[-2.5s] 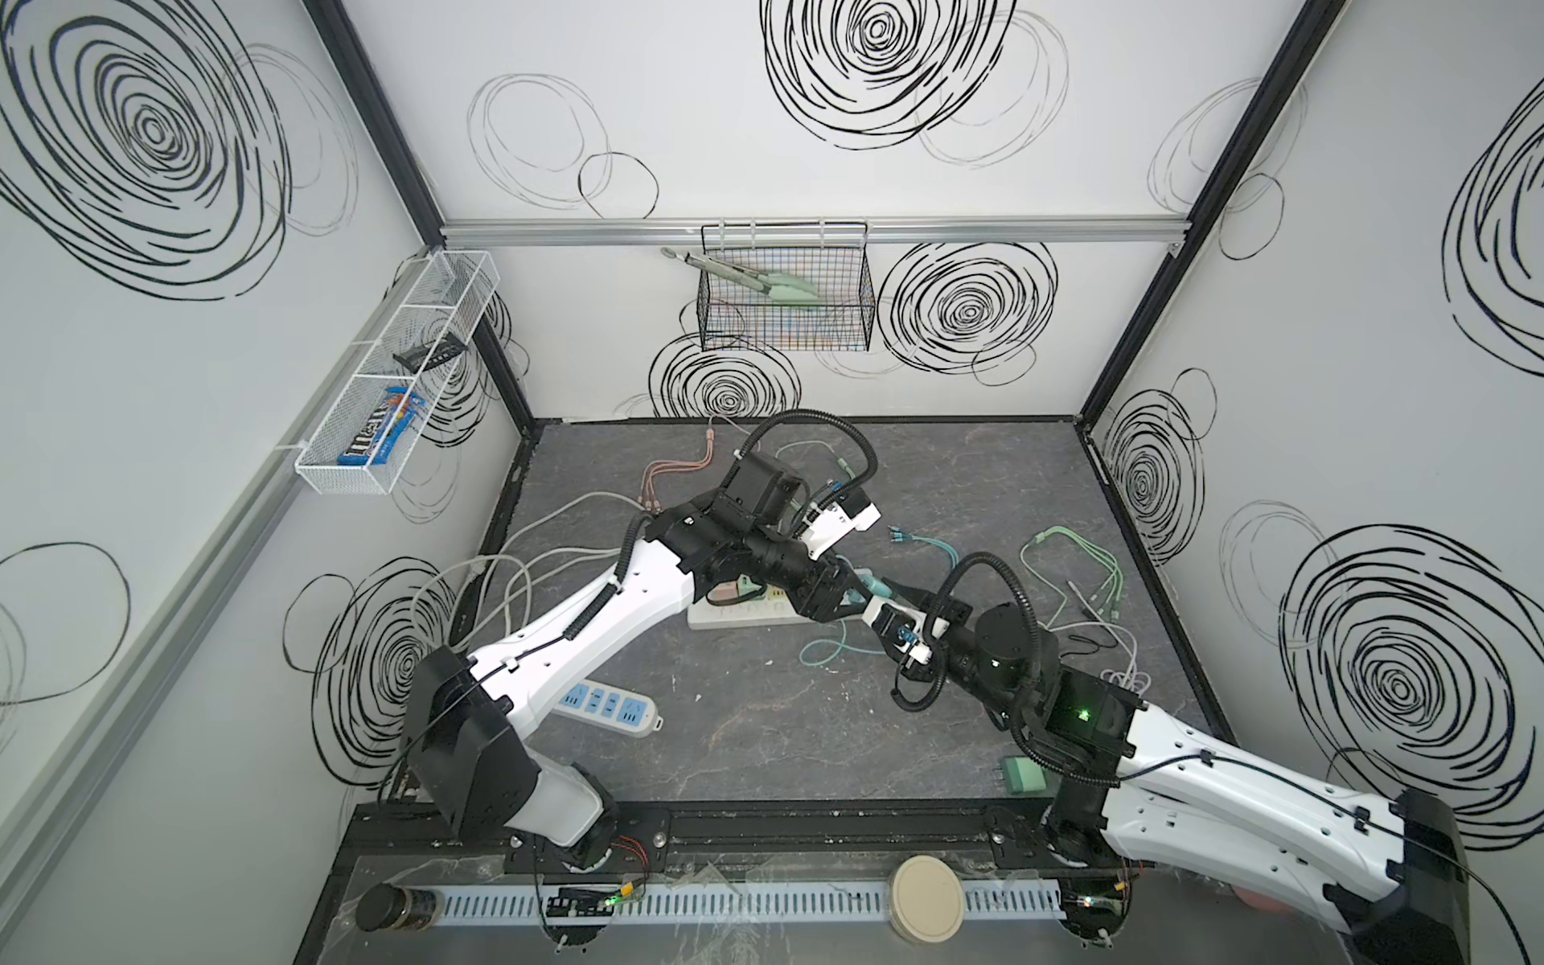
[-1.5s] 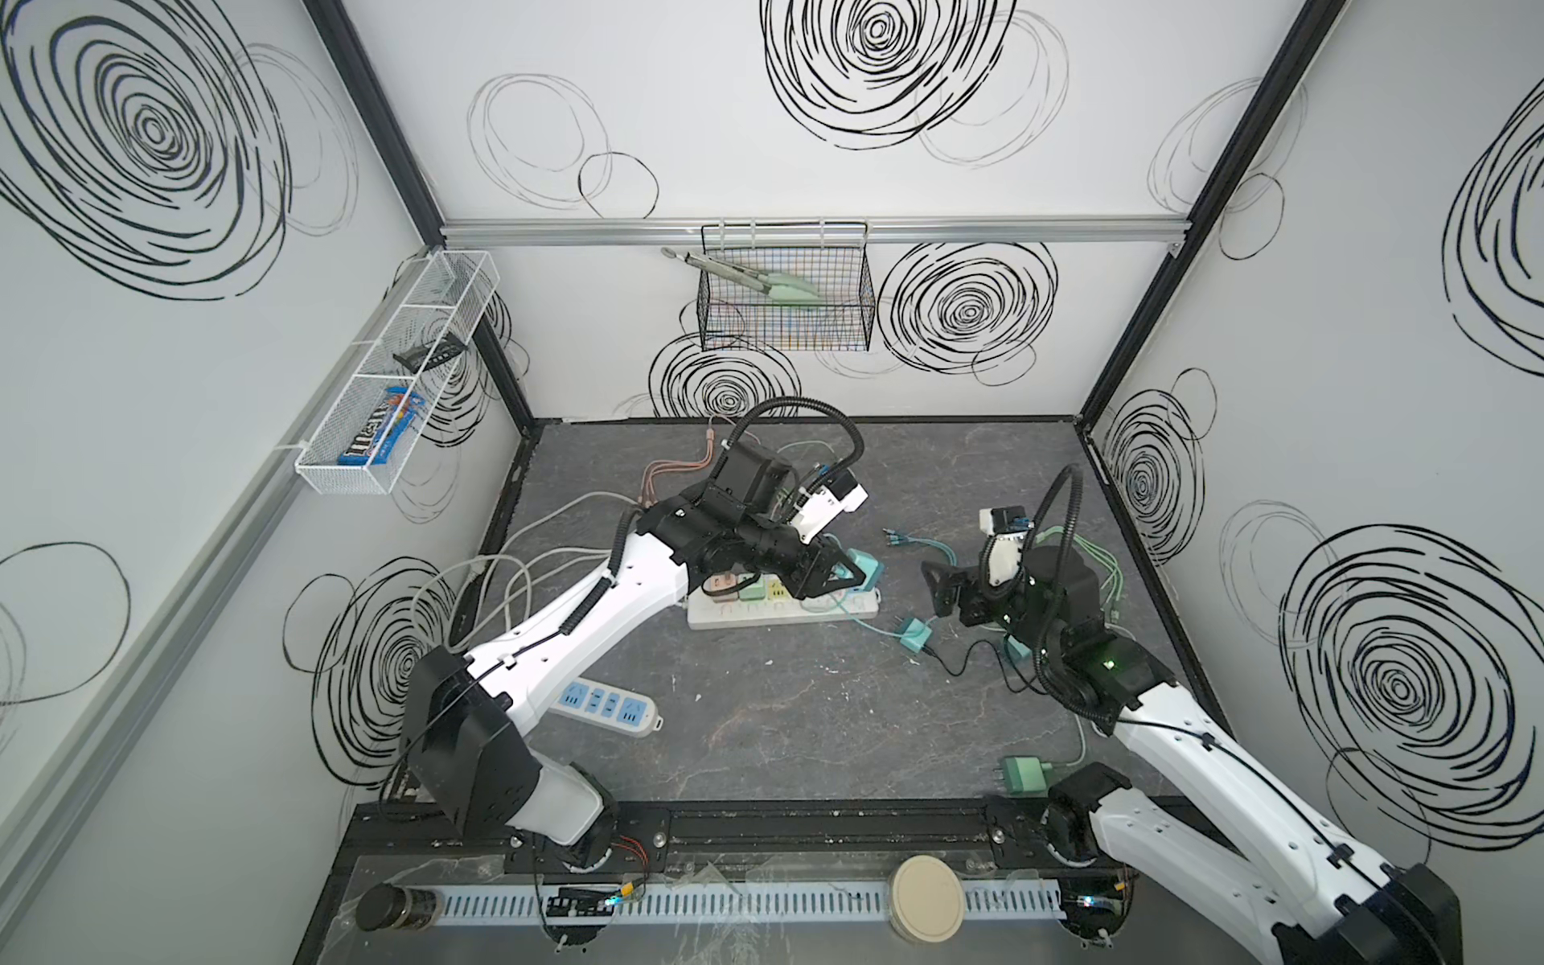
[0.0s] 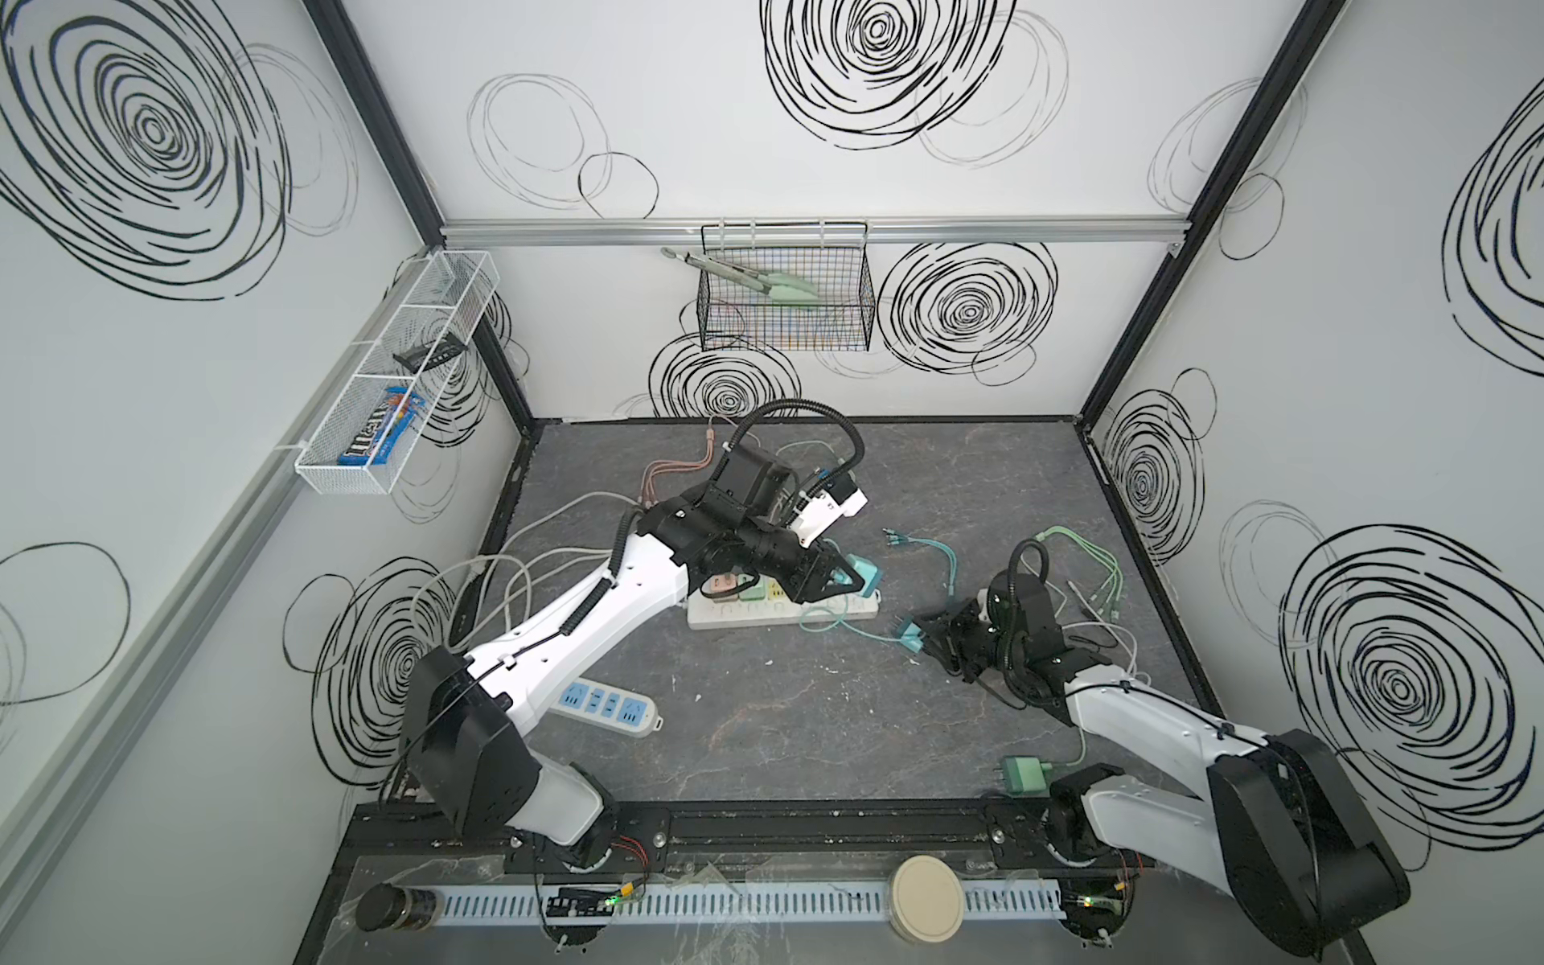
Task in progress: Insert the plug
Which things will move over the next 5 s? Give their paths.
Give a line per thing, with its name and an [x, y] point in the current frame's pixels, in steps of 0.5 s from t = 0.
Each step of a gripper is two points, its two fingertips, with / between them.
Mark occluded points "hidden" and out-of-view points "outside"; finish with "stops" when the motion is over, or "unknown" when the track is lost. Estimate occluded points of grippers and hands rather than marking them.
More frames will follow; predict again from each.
robot's left gripper: [854, 575]/[862, 584] [857, 589]/[864, 601] [815, 571]/[824, 584] [790, 558]/[796, 572] [763, 546]/[769, 559] [771, 558]/[775, 572] [776, 575]/[778, 589] [775, 578]/[776, 593] [775, 578]/[777, 592] [775, 581]/[776, 594] [773, 555]/[776, 608]
robot's right gripper: [915, 620]/[919, 633] [977, 519]/[978, 520] [986, 358]/[986, 359] [904, 371]/[904, 371] [912, 425]/[940, 447] [943, 466]/[971, 490] [940, 471]/[967, 492] [941, 470]/[969, 490] [944, 469]/[972, 488] [943, 475]/[971, 494] [951, 484]/[980, 503]

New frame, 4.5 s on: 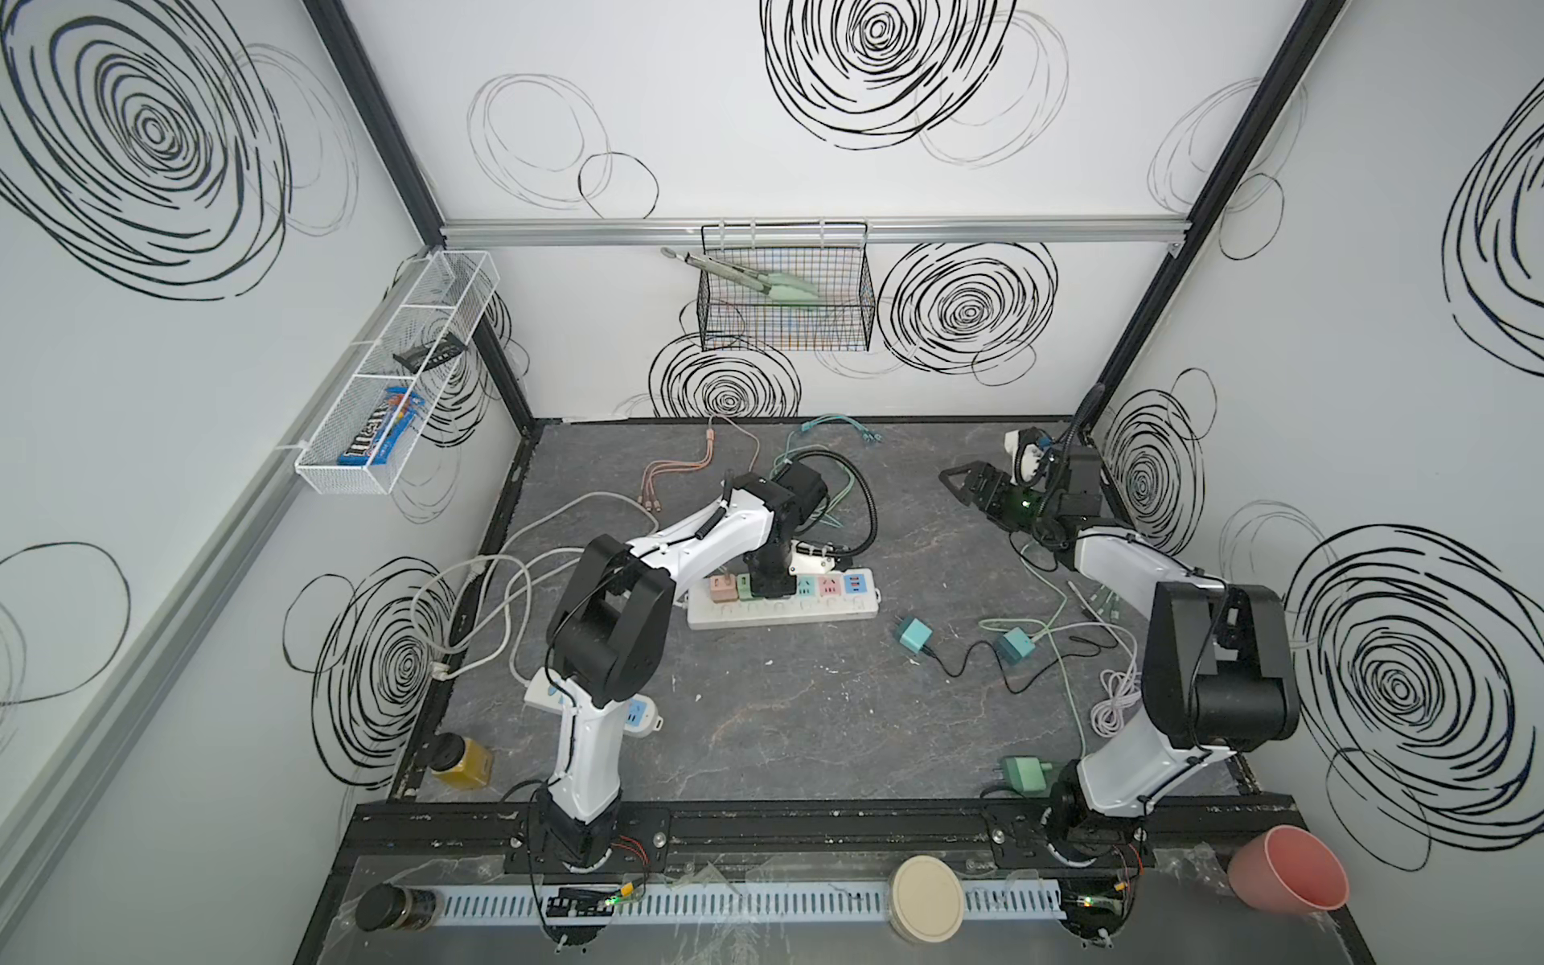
green plug with green cable: [1025, 774] [1025, 774] [1025, 774] [1025, 774] [1025, 774] [1025, 774] [1025, 774] [1025, 774] [1025, 774] [1025, 774] [1016, 729]
robot's left gripper: [775, 581]/[776, 594] [773, 555]/[777, 608] [768, 523]/[776, 580] [757, 458]/[796, 508] [710, 442]/[773, 459] [675, 461]/[735, 464] [675, 481]/[733, 483] stops
robot's right gripper: [943, 475]/[971, 494] [951, 484]/[980, 503] [971, 501]/[1003, 523] [1026, 530]/[1058, 562] [1042, 565]/[1080, 602] [1004, 583]/[1046, 613] [1006, 631]/[1028, 645] [998, 610]/[1020, 623] [1005, 587]/[1047, 626] [990, 606]/[1018, 654] [1011, 571]/[1011, 571]

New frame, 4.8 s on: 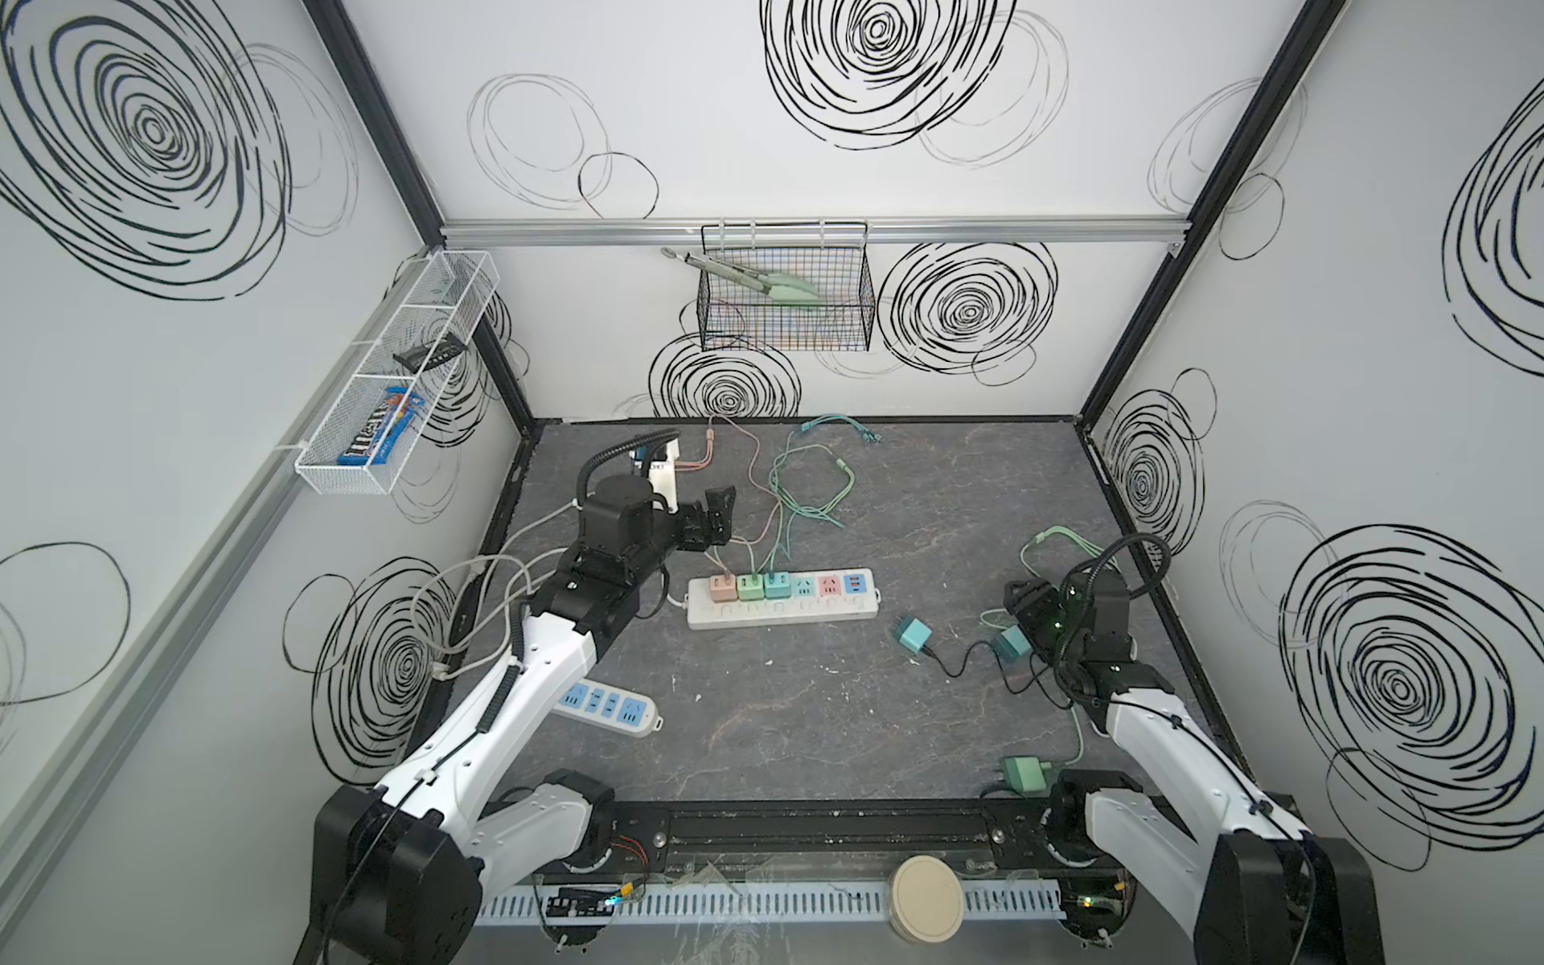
green plug with green cable: [1025, 774] [1001, 661] [943, 601] [871, 589] [899, 595] [905, 603] hidden hidden hidden hidden hidden
robot's left gripper: [676, 489]/[732, 490] [680, 495]/[736, 497] [692, 505]/[748, 510] [694, 507]/[749, 513] [774, 542]/[825, 577] [882, 610]/[908, 654] [952, 631]/[977, 670] [893, 560]/[926, 586] [896, 594]/[925, 619] [903, 592]/[924, 609] [904, 579]/[924, 594]
robot's right gripper: [1008, 585]/[1026, 613] [968, 485]/[970, 486] [888, 475]/[889, 475] [866, 471]/[866, 472] [935, 495]/[936, 497] [950, 499]/[987, 530] [973, 531]/[1015, 554] stops

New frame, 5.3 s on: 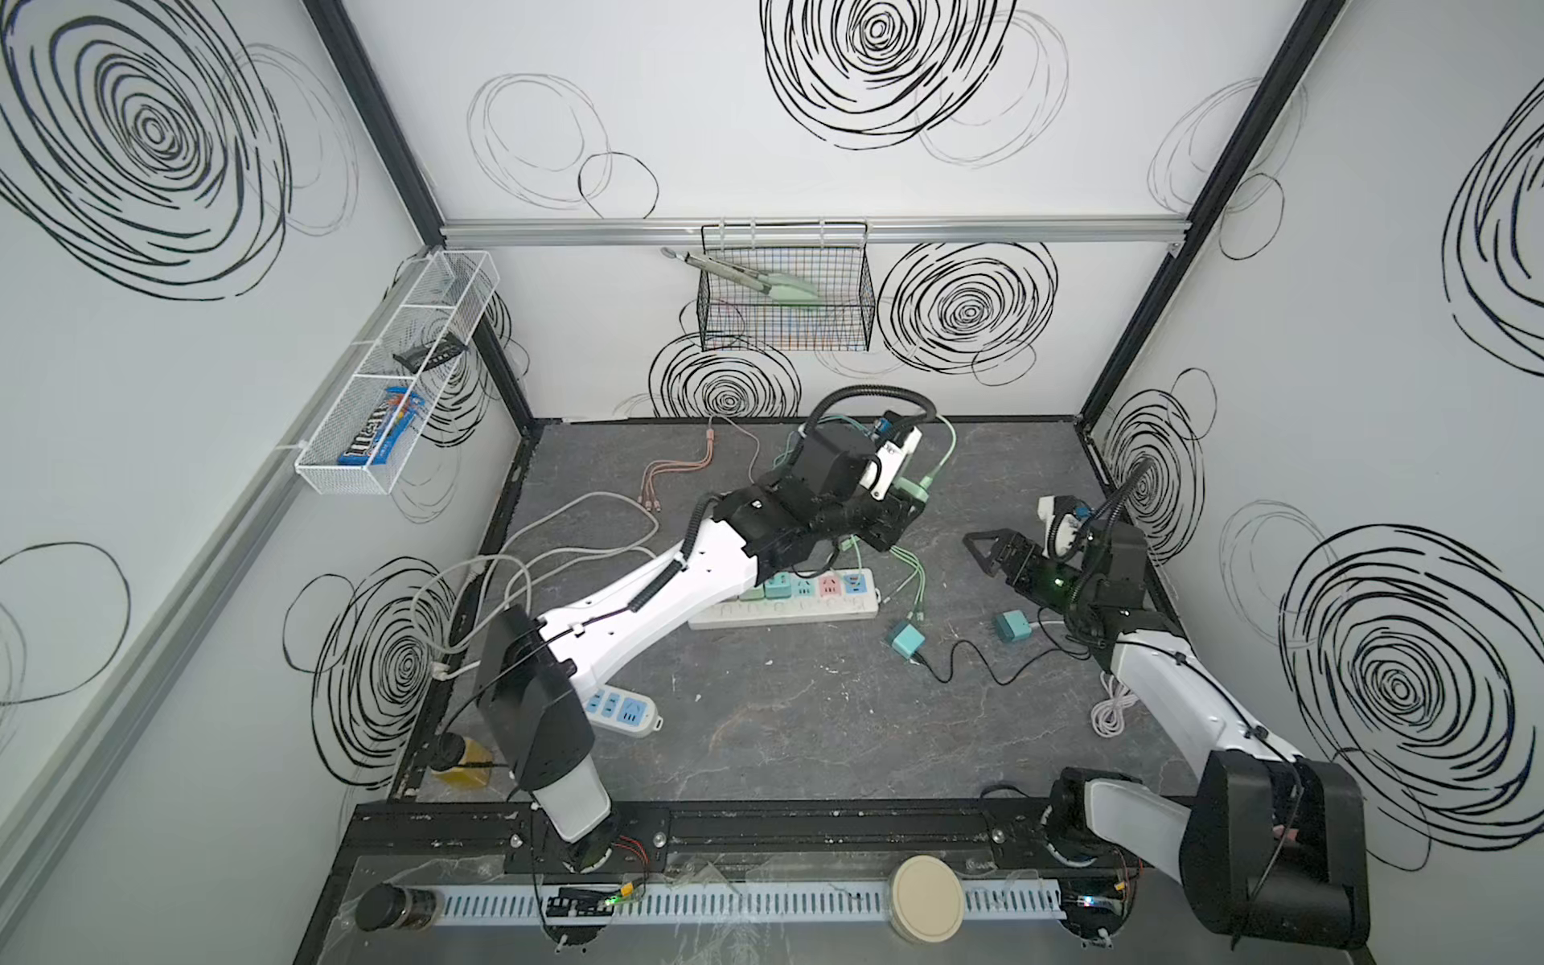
green plug with green cable: [910, 492] [914, 422] [905, 417] [867, 421] [842, 459] [823, 472] [825, 482] [846, 502] [861, 528] [868, 533] [857, 525]
robot's left gripper: [899, 493]/[922, 507] [903, 422]/[930, 436] [893, 416]/[919, 430] [842, 420]/[865, 431] [839, 456]/[861, 466] [812, 475]/[833, 487] [810, 470]/[829, 485] [844, 483]/[855, 508] [862, 514]/[865, 544] stops
robot's right gripper: [964, 539]/[994, 559] [864, 578]/[894, 563] [852, 589]/[882, 564] [921, 381]/[922, 381] [893, 425]/[907, 422] [933, 505]/[975, 508] [966, 489]/[1002, 497] [931, 523]/[945, 530] [884, 536]/[894, 527] stops

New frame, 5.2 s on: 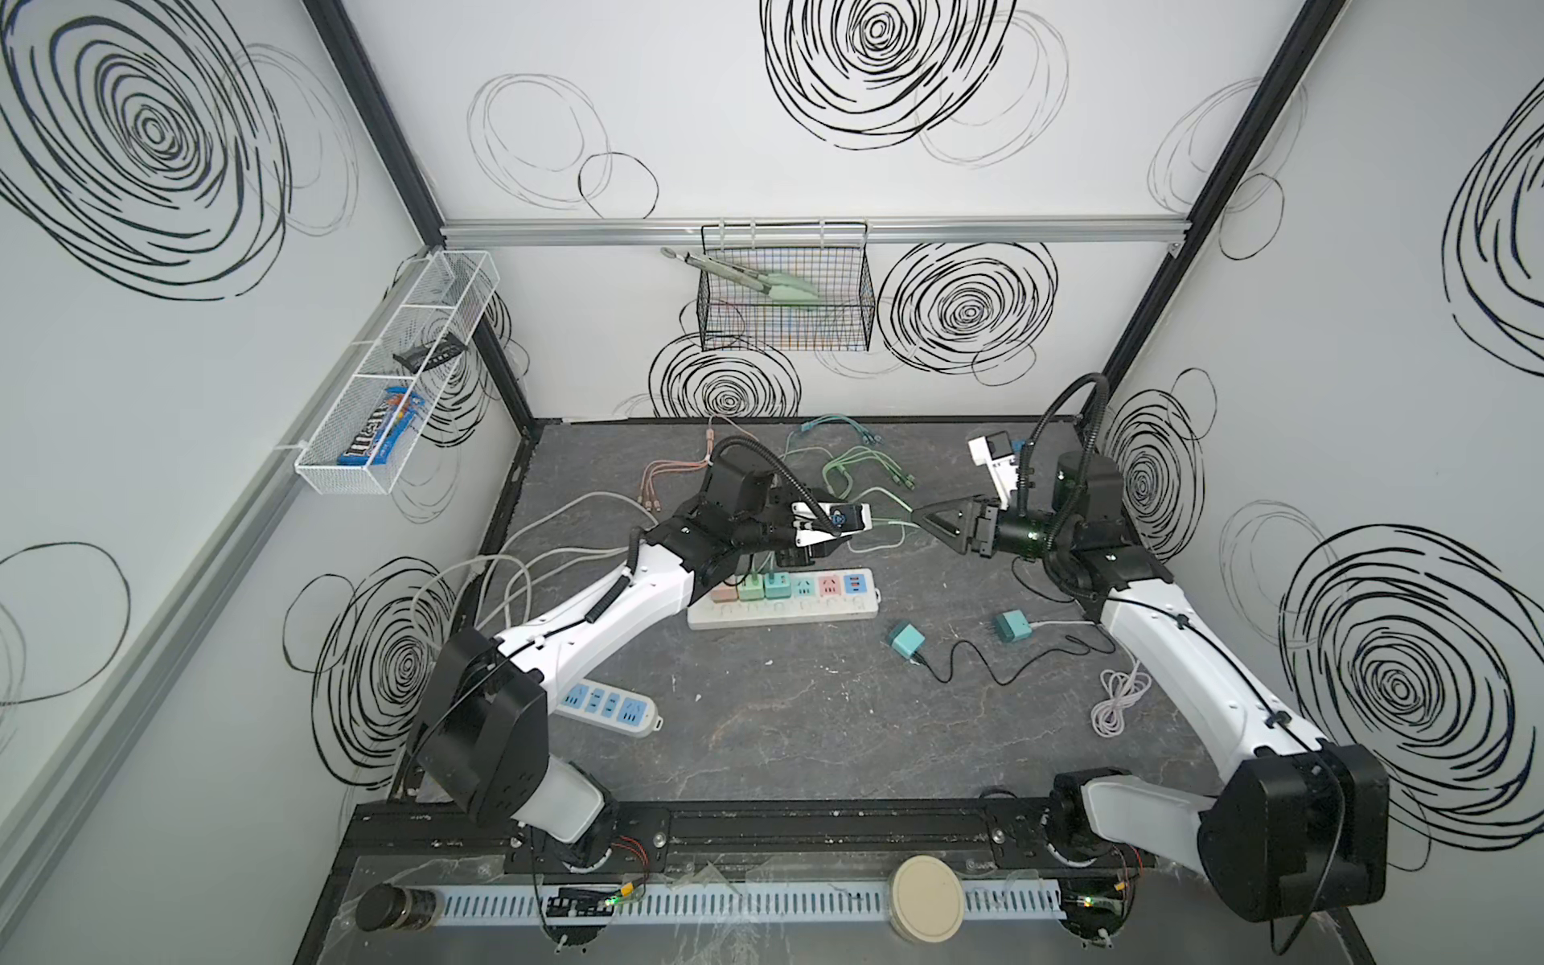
green plug with green cable: [852, 521] [851, 526] [848, 528] [848, 529] [853, 533] [857, 536] [856, 530] [832, 508] [808, 565] [798, 580] hidden
robot's left gripper: [847, 505]/[851, 534] [839, 513]/[841, 541] [835, 514]/[837, 542] [840, 516]/[843, 545] [841, 520]/[843, 549] [850, 517]/[851, 546] [846, 510]/[852, 545] [714, 484]/[775, 502] [611, 562]/[672, 548] [595, 577]/[653, 557] [596, 579]/[654, 559]
robot's right gripper: [911, 517]/[921, 513] [927, 507]/[941, 501] [859, 557]/[865, 545] [847, 552]/[854, 544] [867, 522]/[878, 516] [848, 541]/[858, 534] [846, 532]/[850, 530] [833, 517]/[837, 506] [821, 575]/[820, 562] [807, 582]/[806, 569] [807, 587]/[805, 574]

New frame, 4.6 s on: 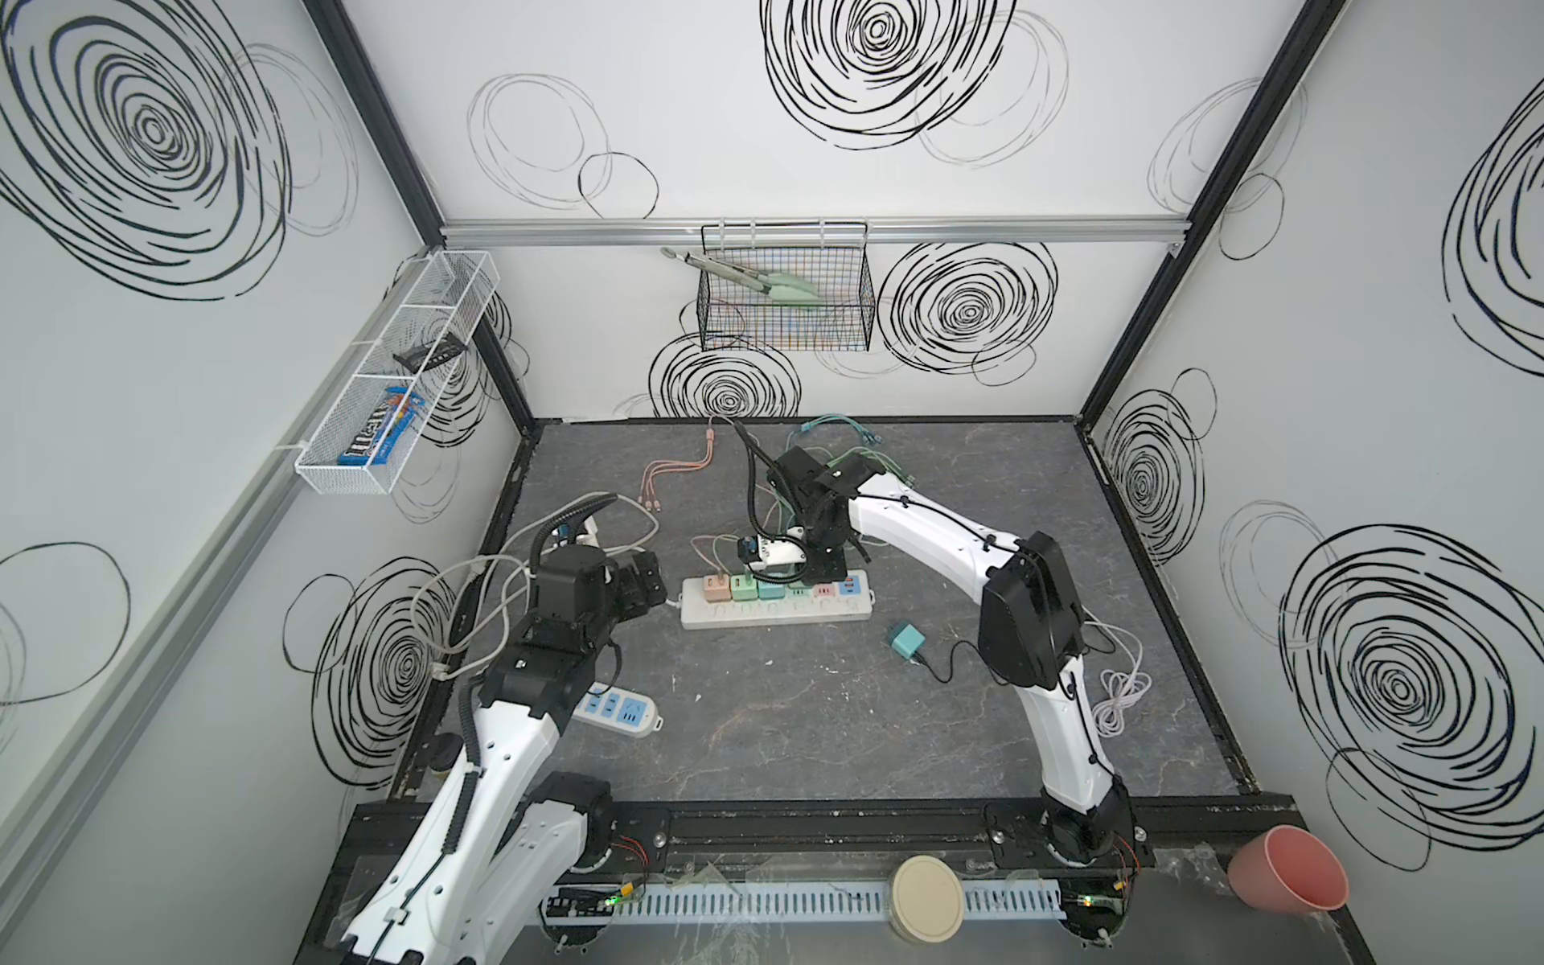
long white power strip: [774, 601] [774, 601] [774, 601] [774, 601] [774, 601] [774, 601] [774, 601] [774, 601] [774, 601] [781, 583] [799, 543]
teal plug with teal cable: [770, 584] [770, 584] [770, 584] [770, 584] [770, 584] [770, 584] [770, 584] [770, 584] [770, 584] [777, 567] [796, 526]
green plug with green cable: [796, 581] hidden hidden hidden [796, 581] [796, 581] [796, 581] [796, 581] [796, 581] [803, 566] [820, 526]
robot's left gripper: [595, 577]/[652, 557] [596, 579]/[654, 559] [600, 581]/[658, 561] [604, 582]/[661, 564] [607, 585]/[664, 566] [622, 591]/[675, 569] [634, 611]/[681, 584] [641, 635]/[672, 612] [670, 627]/[698, 609] [688, 611]/[706, 599] [714, 560]/[732, 550]
robot's right gripper: [808, 581]/[806, 568] [806, 588]/[805, 575] [803, 592]/[802, 579] [802, 599]/[801, 570] [791, 599]/[789, 538] [812, 561]/[846, 503] [891, 579]/[930, 565] [881, 628]/[905, 627] [859, 610]/[880, 612] [857, 597]/[871, 600] [871, 550]/[885, 555]

